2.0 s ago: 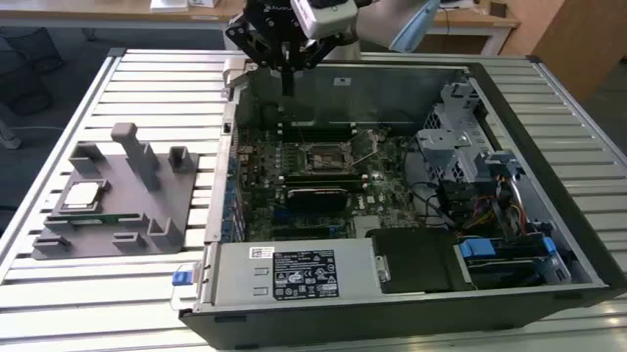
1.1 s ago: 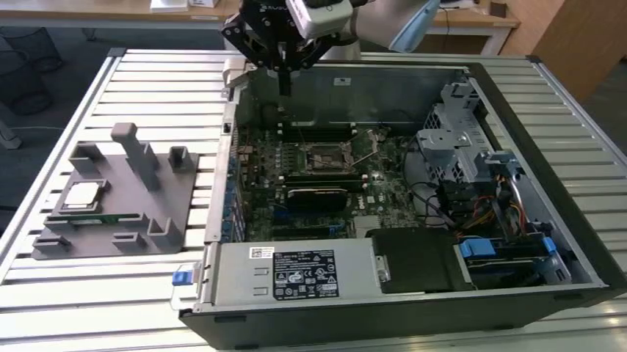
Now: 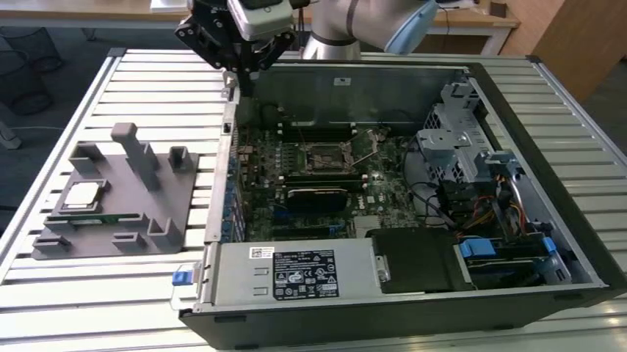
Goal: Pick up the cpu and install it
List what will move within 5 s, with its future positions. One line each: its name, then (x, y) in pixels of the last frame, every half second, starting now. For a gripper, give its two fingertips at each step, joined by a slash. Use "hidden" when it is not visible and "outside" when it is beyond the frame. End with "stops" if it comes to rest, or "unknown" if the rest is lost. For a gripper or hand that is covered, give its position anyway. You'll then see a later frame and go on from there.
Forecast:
gripper: (250, 101)/(249, 101) (236, 101)/(235, 101) (225, 102)/(224, 102) (214, 102)/(214, 102) (203, 103)/(203, 103) (192, 103)/(191, 103) (180, 103)/(180, 103) (171, 104)/(170, 104) (163, 104)/(163, 104) (158, 105)/(157, 105) (152, 105)/(151, 105)

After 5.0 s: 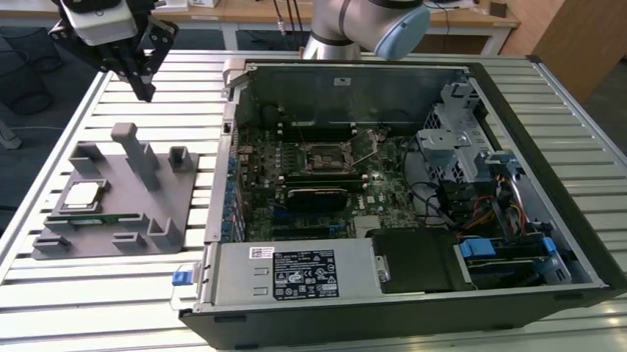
gripper: (152, 105)/(151, 105) (147, 105)/(146, 105) (143, 106)/(142, 106) (138, 106)/(137, 106) (134, 107)/(133, 107) (129, 107)/(128, 107) (124, 107)/(124, 107) (122, 107)/(121, 107) (120, 108)/(119, 108) (116, 108)/(116, 108) (113, 108)/(112, 108)

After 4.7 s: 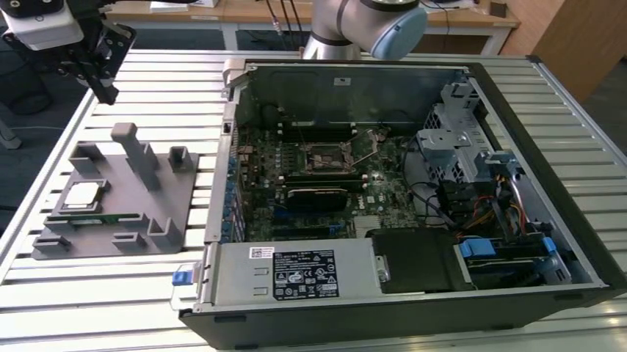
gripper: (115, 108)/(115, 108) (111, 108)/(110, 108) (100, 110)/(99, 110) (85, 115)/(84, 115) (70, 119)/(69, 119) (56, 123)/(50, 123) (50, 126)/(30, 125) (53, 129)/(19, 128) (61, 131)/(14, 132) (58, 135)/(11, 137) (53, 140)/(7, 142)

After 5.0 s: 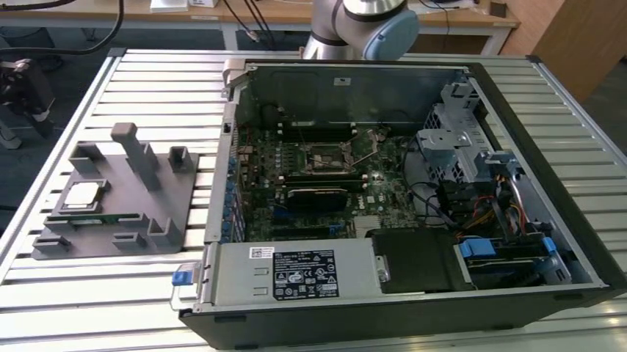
gripper: (53, 140)/(7, 142) (55, 143)/(9, 144) (57, 148)/(12, 149) (61, 153)/(16, 155) (62, 161)/(18, 163) (69, 165)/(25, 167) (74, 169)/(31, 171) (78, 172)/(35, 175) (80, 178)/(38, 180) (84, 182)/(42, 184) (88, 185)/(47, 187)

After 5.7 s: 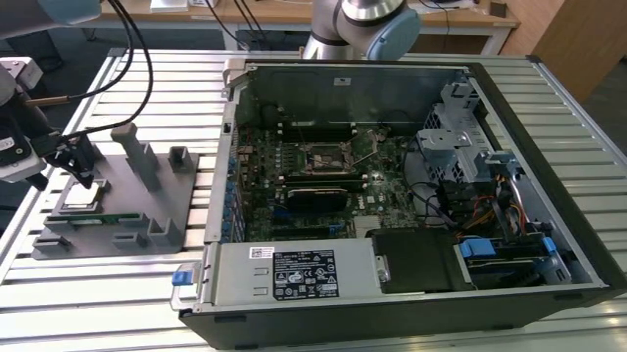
gripper: (92, 189)/(52, 192) (95, 193)/(55, 196) (97, 196)/(59, 199) (100, 199)/(62, 202) (100, 199)/(63, 202) (100, 201)/(67, 203) stops

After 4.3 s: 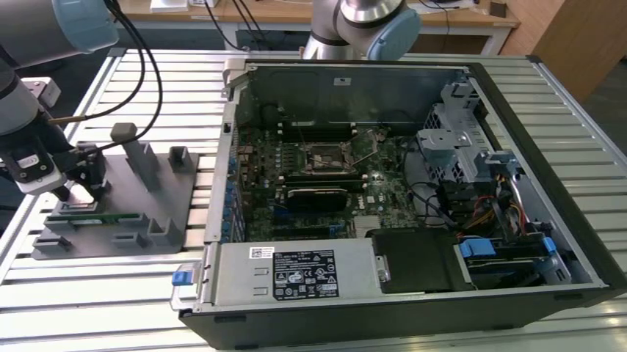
silver square CPU: (82, 194) (81, 193) (80, 192) (78, 189) (70, 182) (62, 174) (54, 166) (46, 158) (35, 147) (25, 136) (14, 124)
gripper: (101, 201)/(73, 203) (102, 200)/(70, 202) (102, 199)/(71, 201) (100, 198)/(73, 200) (94, 192)/(67, 194) (88, 183)/(59, 185) (80, 175)/(51, 177) (73, 165)/(42, 167) (65, 155)/(32, 157) (56, 145)/(22, 147) (46, 133)/(11, 135)

